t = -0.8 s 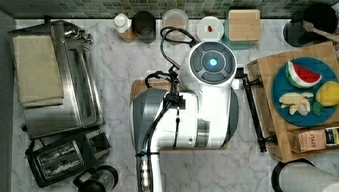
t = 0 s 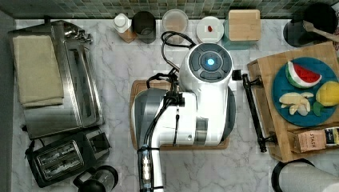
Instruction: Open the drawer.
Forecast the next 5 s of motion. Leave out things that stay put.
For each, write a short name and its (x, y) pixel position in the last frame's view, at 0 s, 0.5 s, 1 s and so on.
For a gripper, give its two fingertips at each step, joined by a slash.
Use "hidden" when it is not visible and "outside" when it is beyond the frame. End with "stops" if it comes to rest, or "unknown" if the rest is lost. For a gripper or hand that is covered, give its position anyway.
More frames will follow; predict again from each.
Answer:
gripper: (201, 99)/(179, 81) (209, 105)/(183, 96) (225, 101)/(197, 101) (238, 101)/(212, 105) (252, 107)/(227, 112) (262, 103)/(238, 110) (263, 107)/(239, 114) (267, 109)/(243, 114) (265, 110)/(242, 115) (261, 107)/(239, 111) (260, 103)/(238, 107)

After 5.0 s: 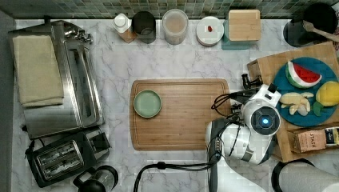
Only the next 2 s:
wooden drawer with black handle: (296, 101) (294, 102) (289, 104) (269, 109) (254, 112)
gripper: (260, 103)/(238, 107) (255, 107)/(233, 110) (248, 107)/(226, 110) (229, 108)/(208, 108) (199, 113)/(178, 113)

